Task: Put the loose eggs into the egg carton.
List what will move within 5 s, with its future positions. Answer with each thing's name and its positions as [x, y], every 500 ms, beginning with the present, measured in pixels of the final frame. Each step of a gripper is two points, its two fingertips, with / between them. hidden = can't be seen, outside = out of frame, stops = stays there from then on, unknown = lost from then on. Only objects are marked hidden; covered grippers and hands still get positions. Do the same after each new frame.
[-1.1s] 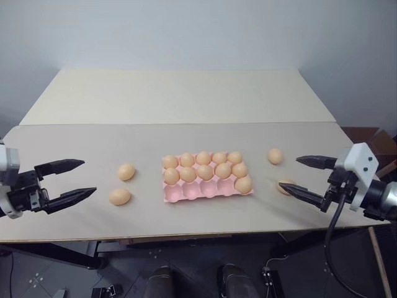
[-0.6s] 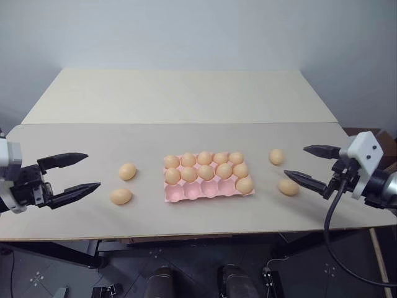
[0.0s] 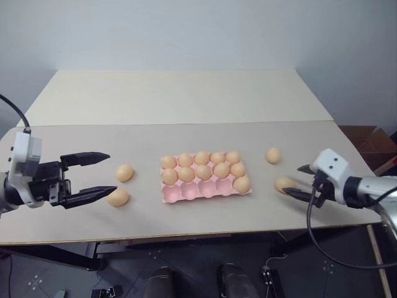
light brown egg: [285, 186] [283, 177] [227, 175] [225, 186] [224, 186] [222, 186] [223, 186] [222, 186] hidden [226, 187] [225, 186]
light brown egg: [274, 155] [272, 155] [274, 155] [273, 155] [273, 155] [271, 153] [264, 152] [226, 164] [207, 184] stops
left gripper: [110, 156]/[117, 187] [109, 162]/[116, 192] [107, 165]/[115, 195] [103, 167]/[112, 196] [94, 170]/[105, 198] [97, 166]/[108, 194] [97, 168]/[108, 196] [99, 166]/[108, 195] [97, 166]/[107, 195] [85, 172]/[96, 199] [95, 184]/[109, 203]
right gripper: [297, 169]/[282, 189] [285, 173]/[276, 182] [233, 167]/[223, 182] [249, 164]/[237, 187] [302, 160]/[285, 179] [281, 145]/[264, 155] [268, 145]/[254, 152] [227, 155]/[213, 165] [219, 166]/[204, 183] [278, 154]/[262, 175] [290, 159]/[277, 183]

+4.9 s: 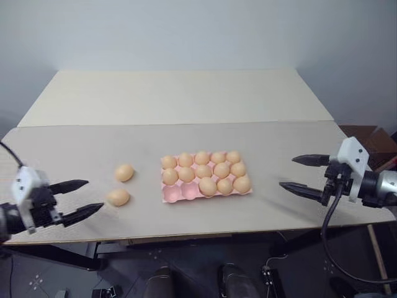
light brown egg: [118, 197] [118, 197] [134, 178] [189, 184] [190, 189] stops
light brown egg: [124, 173] [124, 173] [127, 171] [126, 172] hidden [127, 172] [128, 171] [127, 172] [134, 174] [155, 181] [171, 189]
left gripper: [89, 182]/[104, 203] [118, 191]/[128, 202] [134, 170]/[144, 184] [190, 175]/[197, 189] [180, 155]/[190, 179] [86, 171]/[103, 193] [94, 162]/[114, 181] [114, 160]/[131, 171] [134, 166]/[146, 176] [157, 170]/[167, 188] [178, 173]/[184, 199]
right gripper: [292, 160]/[279, 183] [284, 156]/[272, 183] [284, 165]/[277, 194] [279, 164]/[274, 194] [280, 165]/[273, 194] [277, 161]/[271, 191] [278, 158]/[270, 186] [280, 158]/[271, 186] stops

